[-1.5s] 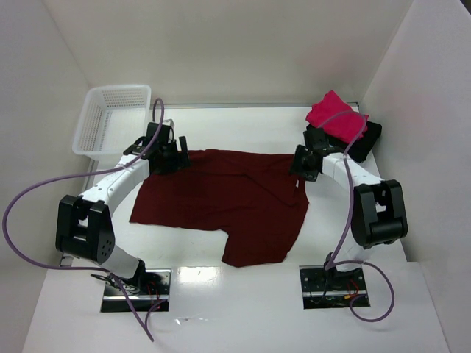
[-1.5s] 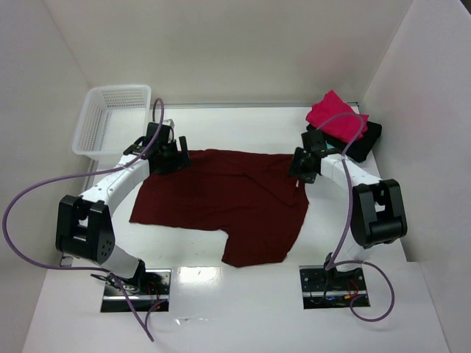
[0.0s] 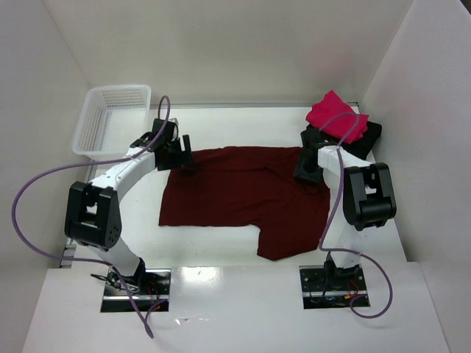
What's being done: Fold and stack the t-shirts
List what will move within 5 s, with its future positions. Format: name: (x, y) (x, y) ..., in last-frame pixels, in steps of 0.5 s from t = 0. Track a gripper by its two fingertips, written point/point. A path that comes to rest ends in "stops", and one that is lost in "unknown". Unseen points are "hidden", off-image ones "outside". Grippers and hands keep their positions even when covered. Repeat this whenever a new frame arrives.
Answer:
dark red t-shirt: (253, 195) (253, 195) (253, 195) (253, 195) (253, 195) (250, 194) (247, 193) stops
robot's left gripper: (173, 167)/(192, 163) (171, 165)/(188, 161) (171, 149)/(185, 146) (172, 155)/(183, 152) (173, 157)/(182, 155) (176, 158)/(176, 158) (170, 156)/(170, 156) (161, 148)/(163, 148) (159, 144)/(169, 142) (175, 154)/(191, 151) (185, 168)/(188, 167)
robot's right gripper: (298, 180)/(310, 184) (284, 161)/(298, 165) (269, 159)/(283, 162) (268, 159)/(282, 163) (269, 159)/(274, 160) (272, 161)/(274, 161) (272, 161)/(272, 161) (271, 160)/(271, 160) (270, 160)/(271, 160) (268, 159)/(285, 162) (275, 169)/(292, 172)

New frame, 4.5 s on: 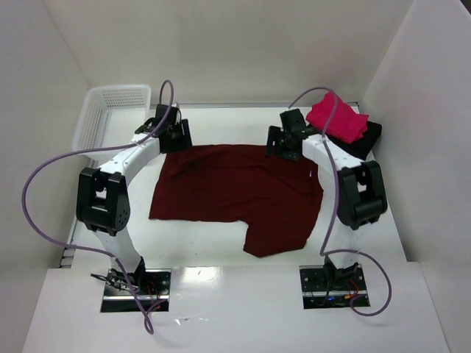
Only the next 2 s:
robot's left gripper: (175, 149)/(191, 147) (185, 167)/(189, 166) (178, 167)/(180, 167) stops
robot's right gripper: (266, 155)/(283, 158) (275, 170)/(292, 173) (275, 157)/(292, 161) (272, 164)/(289, 167) (272, 160)/(287, 162)

